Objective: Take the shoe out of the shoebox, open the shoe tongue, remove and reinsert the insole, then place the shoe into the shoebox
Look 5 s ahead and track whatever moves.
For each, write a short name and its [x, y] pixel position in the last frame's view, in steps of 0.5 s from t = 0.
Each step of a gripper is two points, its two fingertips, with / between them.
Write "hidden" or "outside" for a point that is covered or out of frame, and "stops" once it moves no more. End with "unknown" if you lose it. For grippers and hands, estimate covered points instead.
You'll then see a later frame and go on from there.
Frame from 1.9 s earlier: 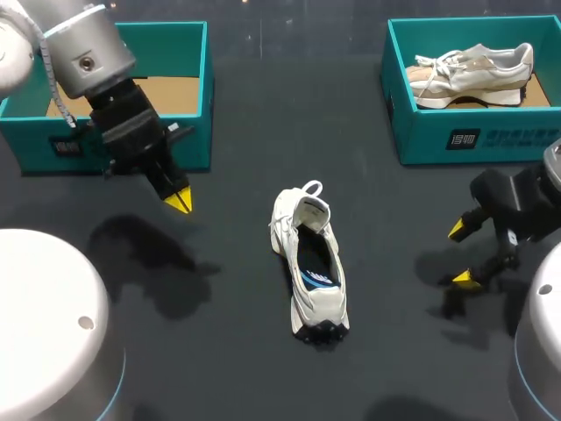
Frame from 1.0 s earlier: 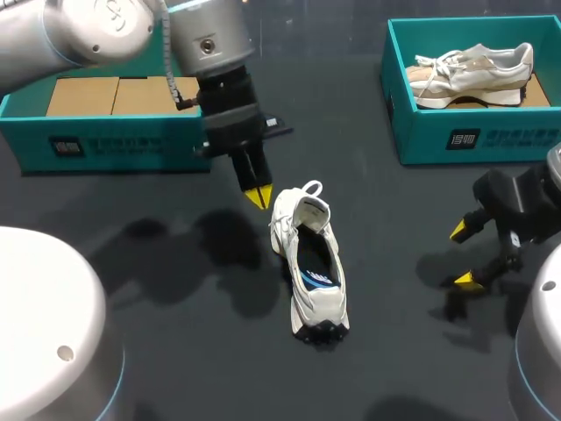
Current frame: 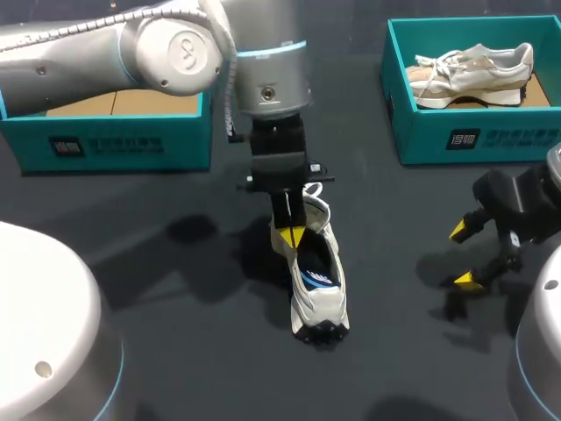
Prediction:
robot's left gripper: [292, 243]/[292, 243] [303, 269]/[303, 269] [307, 285]/[307, 285] [320, 285]/[320, 285] [308, 299]/[308, 299] [326, 302]/[326, 302] [315, 310]/[315, 310] [329, 303]/[329, 303] [331, 289]/[331, 289] [328, 296]/[328, 296] [325, 302]/[325, 302]

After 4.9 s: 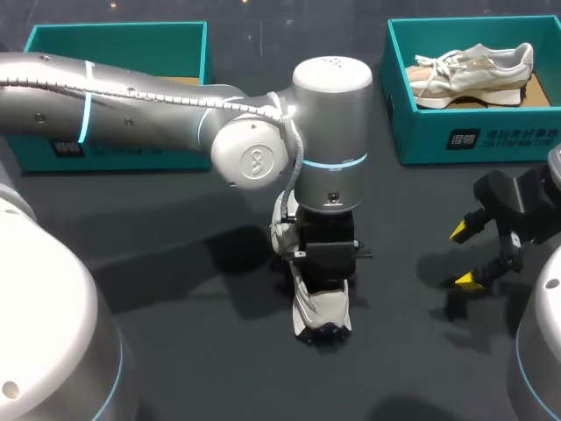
robot's left gripper: [324, 305]/[324, 305] [320, 294]/[320, 294] [314, 301]/[314, 301] [327, 290]/[327, 290] [329, 267]/[329, 267] [318, 258]/[318, 258] [325, 257]/[313, 260] [331, 253]/[301, 260] [333, 244]/[296, 253] [335, 241]/[292, 249] [334, 228]/[292, 237]

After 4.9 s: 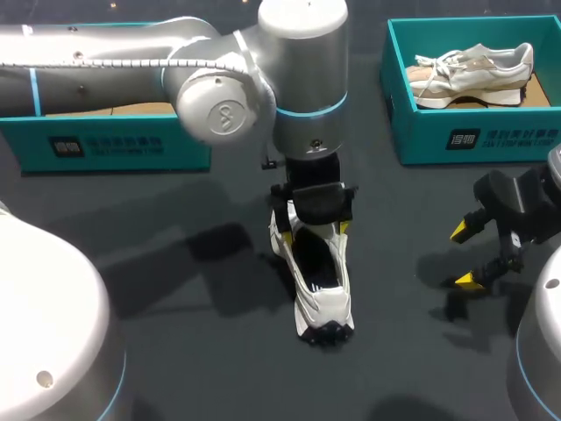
robot's left gripper: [335, 231]/[292, 240] [325, 215]/[286, 224] [310, 183]/[286, 189] [315, 187]/[297, 191] [318, 226]/[304, 228] [327, 240]/[312, 243] [327, 266]/[313, 268] [334, 251]/[304, 259] [340, 239]/[288, 257] [336, 244]/[297, 280] [332, 247]/[316, 296]

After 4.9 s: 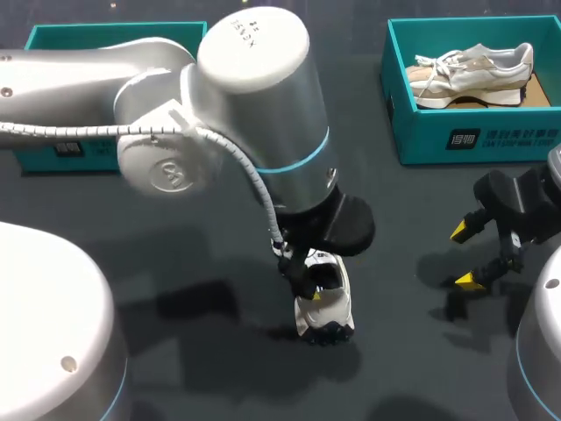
white and black sneaker: [312, 264] [312, 264] [312, 264] [312, 264] [312, 264] [312, 264] [312, 264] [309, 254] [314, 241] [310, 196] [267, 131]
robot's left gripper: [333, 247]/[314, 295] [326, 255]/[325, 306] [326, 270]/[335, 318] [329, 285]/[342, 332] [326, 298]/[337, 338] [330, 306]/[338, 342] [328, 311]/[334, 339] [328, 323]/[329, 330] [332, 320]/[332, 327] [313, 266]/[312, 273] [267, 193]/[266, 198]

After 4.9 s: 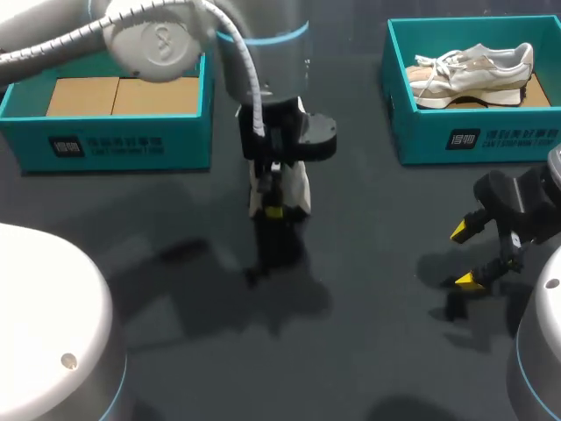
white and black sneaker: [276, 147] [240, 88] [243, 82] [181, 38] [139, 17] [101, 6] [66, 2] [51, 0] [62, 0] [72, 2] [80, 10]
robot's left gripper: [278, 213]/[277, 218] [232, 139]/[230, 143] [235, 133]/[233, 137] [166, 76]/[163, 79] [92, 39]/[88, 42] [88, 38]/[84, 41] [43, 22]/[40, 25] [24, 15]/[20, 18] [13, 9]/[6, 11] [4, 14]/outside [7, 18]/outside

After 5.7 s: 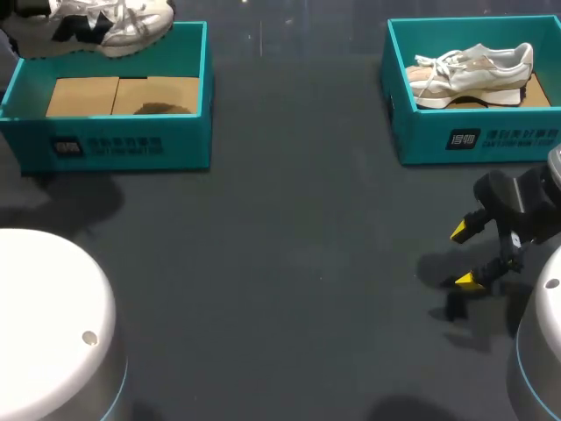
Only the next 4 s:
white and black sneaker: [91, 22] [95, 44] [91, 56] [103, 78] [109, 89] [114, 104] [115, 110] [114, 114] [114, 117]
robot's left gripper: [2, 18]/outside [10, 39]/[3, 37] [12, 50]/[4, 48] [28, 69]/[21, 67] [37, 82]/[30, 80] [46, 98]/[39, 96] [49, 109]/[43, 107] [51, 117]/[42, 114] [57, 113]/[37, 107]

